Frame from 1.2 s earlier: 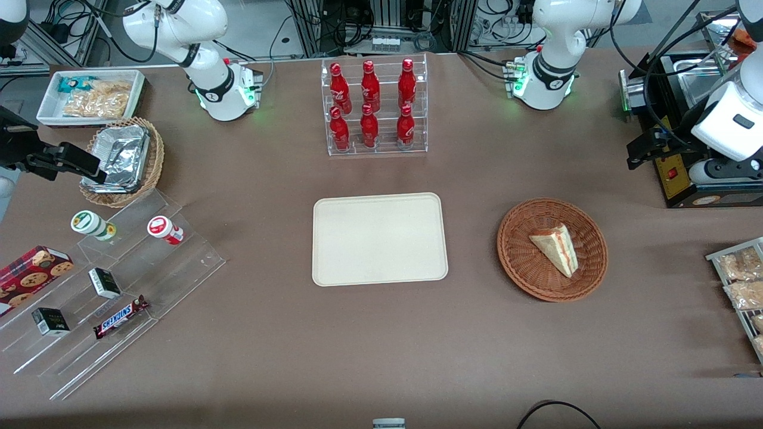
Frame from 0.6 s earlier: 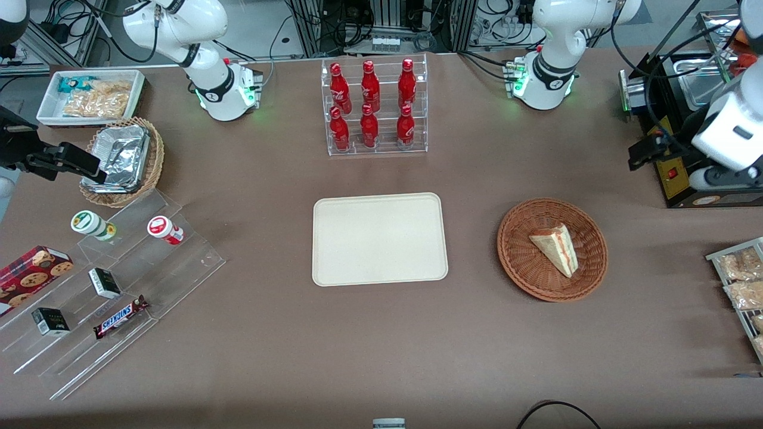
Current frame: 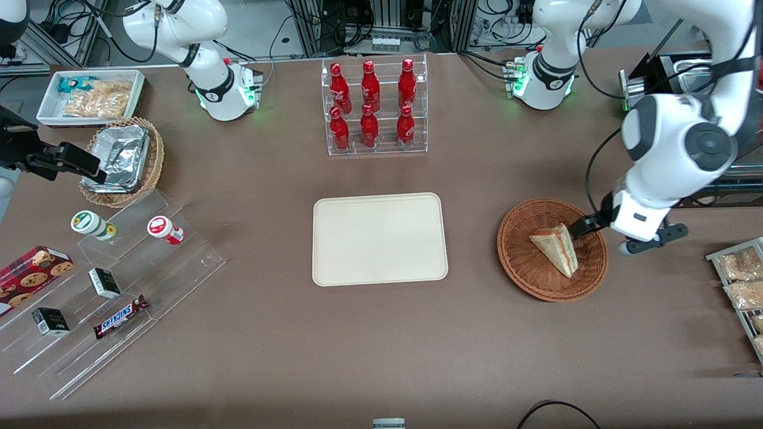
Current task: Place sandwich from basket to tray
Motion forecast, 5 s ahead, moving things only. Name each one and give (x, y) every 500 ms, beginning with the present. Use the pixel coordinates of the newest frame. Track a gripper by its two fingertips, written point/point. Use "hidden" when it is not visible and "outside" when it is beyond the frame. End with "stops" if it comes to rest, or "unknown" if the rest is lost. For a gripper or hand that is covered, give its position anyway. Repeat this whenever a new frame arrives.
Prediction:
triangular sandwich: (557, 249) (557, 250) (556, 252) (547, 253) (520, 240) (451, 235) (383, 233) stops
gripper: (577, 235)/(610, 223) (556, 239)/(582, 223) (546, 246)/(569, 231) (547, 245)/(554, 240) (527, 229)/(534, 225) (431, 206)/(436, 204) (379, 215)/(384, 215) (377, 222)/(382, 221) (371, 226)/(390, 225) (427, 211)/(465, 199) (537, 184)/(579, 169)

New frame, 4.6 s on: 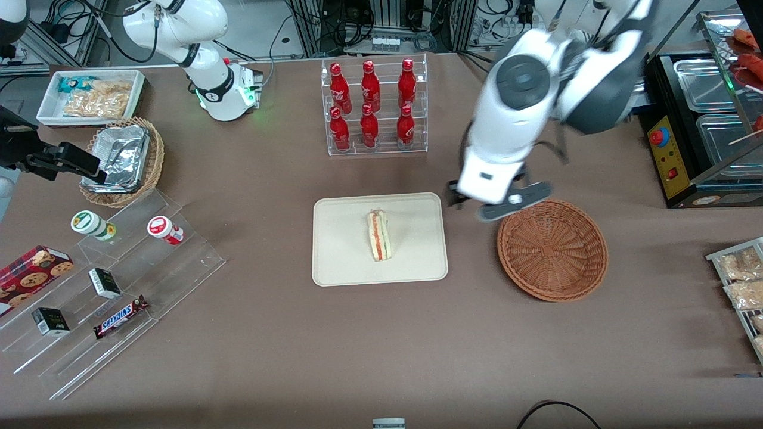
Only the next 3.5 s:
gripper: (459, 205)/(498, 190) (564, 177)/(608, 163) (599, 154)/(645, 145) (623, 145)/(670, 138) (637, 166)/(684, 160) (638, 163)/(687, 158) (640, 148)/(691, 147) (646, 148)/(697, 145)

